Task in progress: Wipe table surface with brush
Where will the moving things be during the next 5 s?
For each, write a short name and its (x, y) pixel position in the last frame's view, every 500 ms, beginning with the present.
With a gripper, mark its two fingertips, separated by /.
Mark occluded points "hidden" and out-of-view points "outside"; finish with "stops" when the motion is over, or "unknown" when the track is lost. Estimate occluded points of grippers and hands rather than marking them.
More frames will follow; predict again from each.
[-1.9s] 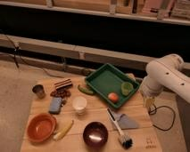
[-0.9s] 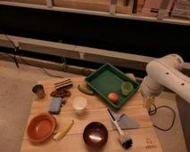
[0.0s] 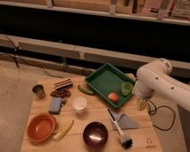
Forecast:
robot's right gripper: (139, 111)/(133, 93) (135, 112)/(128, 95) (134, 114)/(125, 98) (133, 116)/(124, 100) (131, 118)/(123, 103) (130, 120)/(121, 104) (129, 120)/(120, 105) (128, 121)/(118, 106) (128, 118)/(114, 101) (128, 116)/(112, 100) (127, 123)/(110, 109)

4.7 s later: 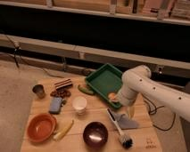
white dish brush with black bristles: (122, 132) (122, 132) (122, 132) (122, 132) (122, 132) (120, 132) (121, 131) (117, 130) (111, 130) (110, 128) (114, 125)
gray cloth: (124, 122) (124, 122) (124, 122) (124, 122) (124, 122) (124, 122) (123, 122) (122, 120) (121, 119) (123, 118) (128, 113)
dark maroon bowl: (95, 135) (95, 135) (95, 135) (95, 135) (95, 135) (95, 135) (95, 135) (94, 135) (91, 134) (88, 134) (87, 134)
red-orange apple: (113, 97) (113, 97) (113, 97) (113, 97) (113, 97) (113, 97) (113, 97) hidden hidden hidden (120, 96)
robot's right gripper: (128, 119)/(111, 103) (127, 126)/(109, 111) (126, 131)/(107, 118) (130, 131)/(111, 120) (130, 130)/(111, 118) (128, 129)/(110, 117) (121, 125)/(112, 119) (118, 122)/(116, 122) (116, 120)/(115, 119) (116, 117)/(115, 116) (121, 112)/(120, 111)

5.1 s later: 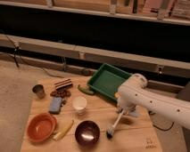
white dish brush with black bristles: (115, 124) (123, 121) (124, 121) (114, 125) (114, 128) (127, 131) (136, 130) (133, 120) (125, 114) (115, 115) (116, 119)
gray cloth: (129, 112) (139, 110) (139, 108) (129, 111) (128, 114) (143, 119) (155, 117) (151, 106) (143, 101) (133, 102) (133, 107)
robot's right gripper: (123, 111)/(122, 111) (133, 109)/(132, 109) (131, 108)/(130, 107) (122, 110)/(121, 110) (123, 114)/(122, 113) (136, 118)/(134, 117) (147, 115)/(146, 114) (144, 104)/(143, 103) (137, 99)/(136, 98) (124, 100)/(123, 99) (120, 111)/(119, 110)

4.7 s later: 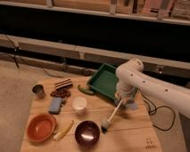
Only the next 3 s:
white dish brush with black bristles: (111, 117) (119, 121) (127, 124) (132, 124) (129, 120) (124, 117) (119, 117)
gray cloth: (128, 103) (137, 109) (146, 114) (152, 115) (151, 110) (146, 106) (142, 106)
robot's right gripper: (122, 103)/(121, 102) (122, 114)/(121, 113) (136, 113)/(135, 112) (146, 112)/(145, 111) (143, 108)/(142, 107) (138, 101)/(137, 101) (131, 107)/(130, 106)

